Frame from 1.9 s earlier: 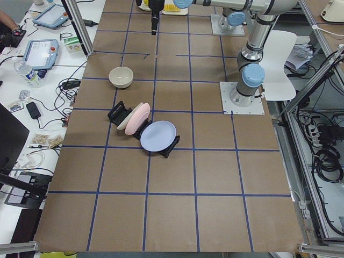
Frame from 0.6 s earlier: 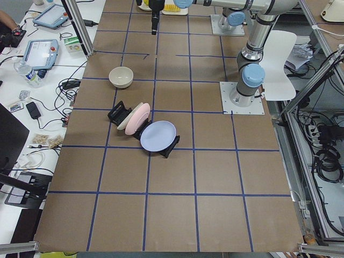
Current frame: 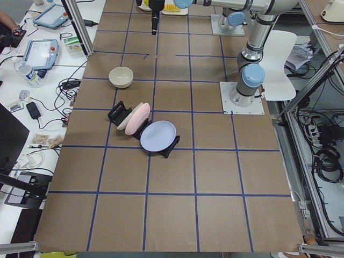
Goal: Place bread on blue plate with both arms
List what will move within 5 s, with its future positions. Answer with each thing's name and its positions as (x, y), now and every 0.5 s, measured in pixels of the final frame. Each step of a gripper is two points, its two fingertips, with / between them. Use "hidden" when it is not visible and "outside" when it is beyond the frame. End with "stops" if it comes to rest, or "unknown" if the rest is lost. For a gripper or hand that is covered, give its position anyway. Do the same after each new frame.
robot's left gripper: (154, 35)/(155, 24) (154, 35)/(155, 24) (154, 35)/(155, 24) (154, 35)/(155, 24) (154, 35)/(155, 24) (154, 36)/(155, 25) (153, 37)/(153, 26) (148, 54)/(147, 41) (152, 90)/(146, 76) (161, 123)/(153, 111) (171, 143)/(161, 132)
robot's right gripper: outside outside outside outside outside outside outside outside outside (169, 5)/outside (172, 9)/(171, 3)

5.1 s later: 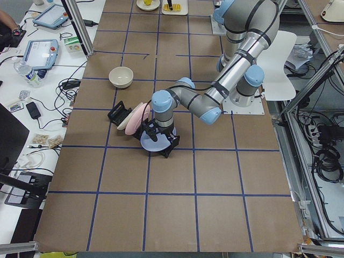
blue plate: (158, 136) (159, 136) (159, 136) (160, 134) (160, 131) (164, 117) (163, 99) (156, 75) (151, 56) (152, 54) (154, 53)
yellow ridged bread: (172, 8) (172, 5) (172, 3) hidden hidden hidden hidden hidden hidden (165, 1) (164, 7)
robot's left gripper: (173, 146)/(163, 134) (174, 149)/(167, 140) (170, 145)/(170, 145) (168, 144)/(168, 144) (169, 140)/(169, 140) (174, 127)/(174, 127) (174, 108)/(174, 108) (160, 77)/(160, 77) (156, 65)/(156, 65) (158, 63)/(158, 63) (159, 60)/(159, 60)
robot's right gripper: (173, 9)/(172, 4) (172, 8)/(172, 7) (172, 4)/(172, 4) (172, 2)/(172, 1) outside outside outside outside outside outside (163, 11)/(163, 11)

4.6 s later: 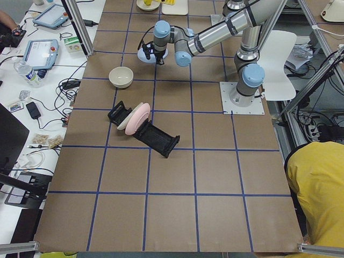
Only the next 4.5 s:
yellow ridged bread: (165, 1) (163, 8) (161, 17) (158, 28) (155, 39) (155, 46) (155, 51) stops
robot's left gripper: (158, 63)/(158, 63) (160, 61)/(160, 61) (158, 62)/(158, 62) (156, 63)/(154, 57) (156, 55)/(151, 44) (159, 40)/(155, 29) (168, 39)/(166, 28) (161, 42)/(161, 31) stops
robot's right gripper: (164, 1)/(164, 0) (163, 14)/(162, 13) (159, 26)/(159, 26) (159, 36)/(159, 35) (156, 41)/(156, 40) (155, 46)/(155, 45) (155, 48)/(157, 45) (150, 34)/(153, 28) (157, 4)/outside outside

